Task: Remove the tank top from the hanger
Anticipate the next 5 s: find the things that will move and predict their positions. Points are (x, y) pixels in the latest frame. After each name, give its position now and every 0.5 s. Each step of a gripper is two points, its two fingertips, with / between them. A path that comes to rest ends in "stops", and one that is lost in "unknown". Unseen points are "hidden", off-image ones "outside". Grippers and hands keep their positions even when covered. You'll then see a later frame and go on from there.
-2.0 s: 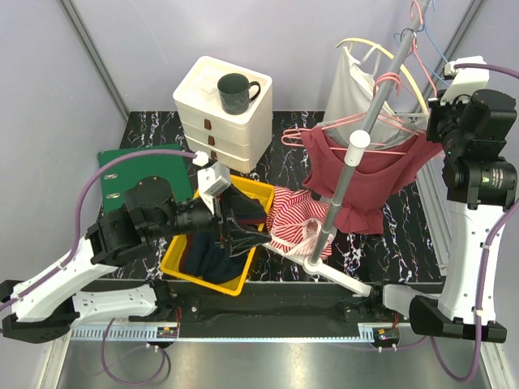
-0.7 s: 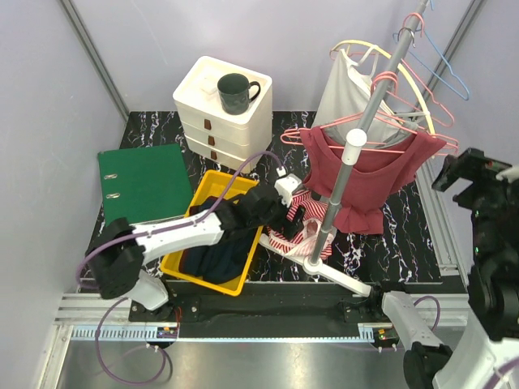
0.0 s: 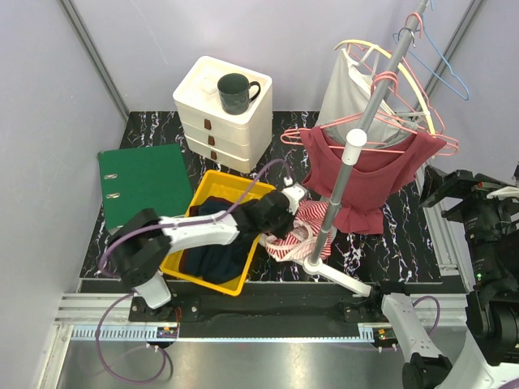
red and white striped tank top: (298, 229) (272, 215) (256, 223) (239, 231) (223, 240) stops
pink wire hanger: (371, 126) (371, 126) (371, 126) (371, 126) (371, 126) (371, 126) (371, 126) (371, 125) (371, 124) (372, 121) (373, 115)
robot's left gripper: (291, 226)/(291, 226) (249, 181)/(249, 181) (182, 183)/(182, 183) (205, 218)/(208, 218) (188, 207)/(214, 213) (195, 193)/(218, 206) (216, 193)/(235, 209) (218, 192)/(237, 210) (220, 193)/(238, 211) (230, 188)/(248, 207) (234, 182)/(251, 201)
robot's right gripper: (430, 165)/(476, 172) (429, 166)/(475, 172) (427, 163)/(473, 167) (420, 172)/(468, 171) (409, 164)/(446, 170) (397, 118)/(398, 137) (402, 114)/(397, 127) (399, 124)/(397, 130) (398, 123)/(398, 123) (400, 123)/(400, 123) (399, 110)/(399, 110)

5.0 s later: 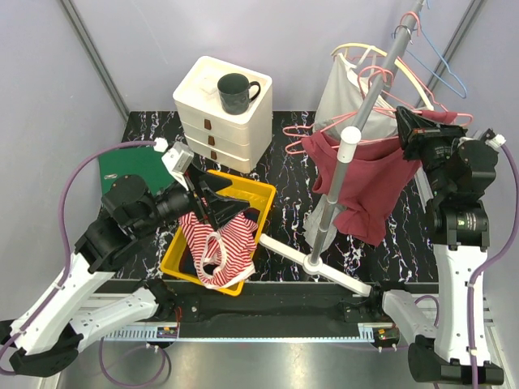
maroon tank top: (367, 177) (369, 173) (370, 181) (367, 191) (366, 197) (365, 196) (338, 201) (344, 202) (359, 206) (361, 208) (361, 211)
pink wire hanger: (374, 116) (373, 109) (367, 123) (365, 147) (363, 159) (363, 158) (365, 160) (362, 162) (362, 162) (360, 166) (357, 170)
robot's left gripper: (234, 182)/(251, 201) (243, 179)/(259, 197) (248, 177)/(264, 195) (276, 176)/(285, 186) (295, 185)/(299, 190) (298, 180)/(298, 180) (257, 170)/(257, 170) (258, 189)/(258, 189) (255, 197)/(271, 207) (266, 167)/(284, 187) (302, 179)/(311, 192)
robot's right gripper: (399, 110)/(399, 110) (395, 101)/(395, 101) (385, 112)/(385, 112) (382, 138)/(382, 138) (380, 143)/(380, 143) (380, 145)/(380, 145) (383, 152)/(383, 152) (384, 151)/(384, 151) (383, 151)/(383, 151) (379, 153)/(379, 153) (377, 157)/(377, 157)

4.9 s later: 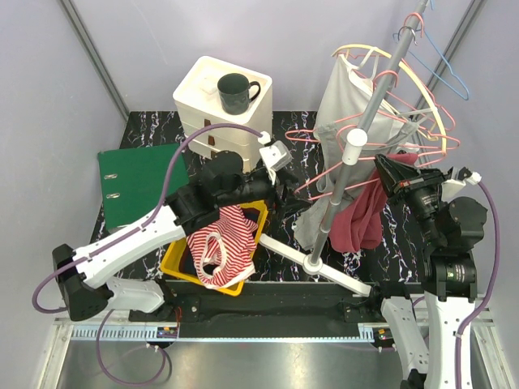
maroon tank top: (362, 210) (360, 216) (353, 218) (343, 226) (341, 231) stops
pink wire hanger: (359, 169) (348, 174) (311, 176) (275, 189) (255, 194) (231, 159) (317, 164) (341, 167) (349, 166) (349, 164) (344, 166)
robot's left gripper: (298, 180)/(311, 201) (300, 190)/(300, 190) (272, 194)/(272, 194) (227, 212)/(227, 212) (219, 214)/(219, 214) (186, 198)/(186, 198) (268, 180)/(268, 180) (288, 186)/(288, 186) (269, 173)/(277, 199) (218, 196)/(234, 219) (223, 222)/(237, 237)
robot's right gripper: (377, 156)/(377, 156) (375, 163)/(373, 166) (383, 176)/(390, 187) (375, 191)/(402, 189) (369, 199)/(399, 190) (397, 178)/(432, 177) (405, 182)/(442, 187) (405, 192)/(443, 196) (404, 194)/(442, 199) (410, 220)/(440, 237) (373, 238)/(388, 260)

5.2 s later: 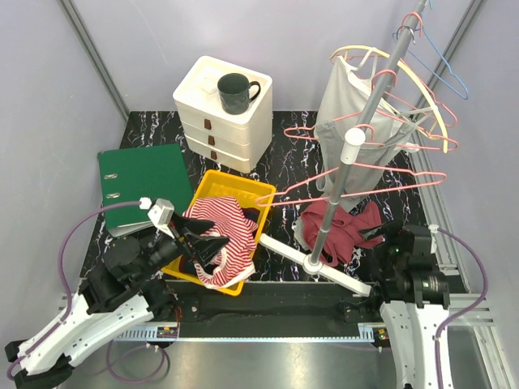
maroon tank top: (341, 231) (331, 227) (322, 223) (297, 217) (290, 212) (281, 209) (241, 195) (226, 218) (222, 222) stops
pink wire hanger: (352, 173) (349, 172) (346, 171) (341, 168) (343, 169) (344, 170) (360, 177) (346, 182) (358, 181) (350, 178) (337, 174)
robot's left gripper: (215, 223)/(229, 236) (214, 221)/(232, 230) (230, 220)/(247, 228) (251, 215)/(265, 224) (261, 208)/(279, 218) (275, 206)/(275, 207) (233, 195)/(233, 195) (212, 224)/(212, 224) (196, 229)/(200, 228) (186, 229)/(205, 224) (182, 223)/(201, 221)
robot's right gripper: (360, 233)/(371, 258) (346, 228)/(354, 251) (340, 219)/(340, 219) (304, 200)/(304, 200) (289, 193)/(289, 193) (282, 201)/(282, 201) (298, 203)/(304, 217) (316, 211)/(325, 228) (373, 209)/(384, 227) (415, 221)/(427, 239) (451, 156)/(476, 170)

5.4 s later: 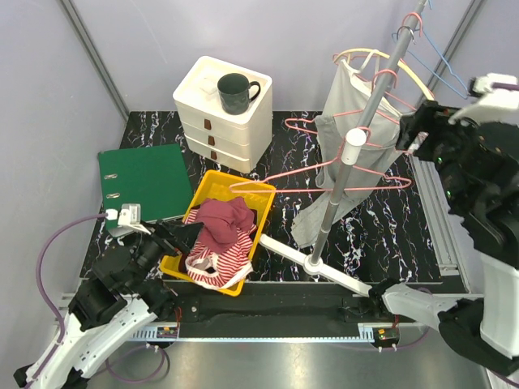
grey tank top: (349, 178) (348, 176) (346, 173) (345, 171) (342, 165) (332, 166) (325, 175) (320, 178) (320, 181) stops
pink wire hanger: (328, 172) (338, 176) (348, 181) (351, 186) (350, 184) (352, 181) (348, 178) (346, 176) (347, 179) (350, 182) (353, 182)
pink wire hanger: (371, 124) (374, 124) (376, 124) (375, 120) (366, 110) (351, 116) (342, 133) (339, 139) (337, 143) (336, 146) (335, 147)
robot's left gripper: (183, 221)/(202, 222) (186, 222)/(206, 225) (188, 223)/(207, 226) (188, 218)/(208, 224) (196, 216)/(215, 224) (209, 183)/(229, 193) (262, 117)/(285, 123) (277, 106)/(298, 110) (284, 108)/(301, 111) (286, 119)/(300, 121) (292, 123)/(293, 124)
robot's right gripper: (401, 117)/(439, 122) (397, 120)/(425, 119) (391, 130)/(407, 128) (391, 133)/(391, 133) (382, 113)/(382, 113) (364, 122)/(364, 122) (357, 137)/(357, 137) (350, 145)/(350, 145) (348, 147)/(348, 147) stops

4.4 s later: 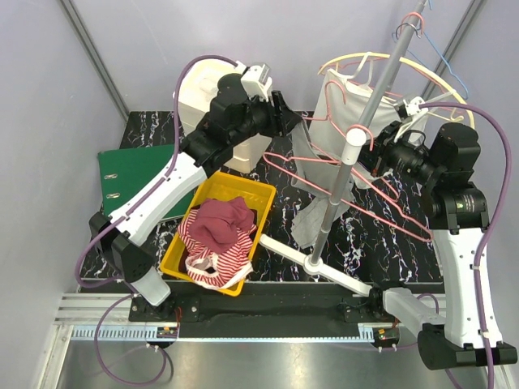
grey tank top: (320, 183) (320, 184) (313, 180) (305, 181) (313, 203) (315, 216) (313, 216) (313, 216) (311, 211) (305, 210) (305, 213)
pink wire hanger: (336, 146) (335, 147) (335, 153) (334, 146) (332, 143) (326, 145) (322, 152) (315, 159) (289, 152) (258, 151) (245, 157)
robot's left gripper: (287, 116)/(300, 117) (292, 123)/(294, 123) (264, 106)/(264, 106) (261, 120)/(261, 120) (247, 138)/(266, 141) (269, 98)/(285, 118) (310, 112)/(322, 135) (329, 130)/(329, 130) (312, 135)/(312, 135) (285, 142)/(285, 142) (281, 117)/(281, 117)
robot's right gripper: (349, 148)/(349, 148) (347, 149)/(347, 149) (349, 161)/(349, 161) (352, 155)/(352, 155) (351, 153)/(351, 153) (343, 154)/(343, 154) (339, 160)/(339, 160) (339, 162)/(339, 162) (352, 167)/(377, 162) (360, 171)/(388, 166) (360, 174)/(389, 169)

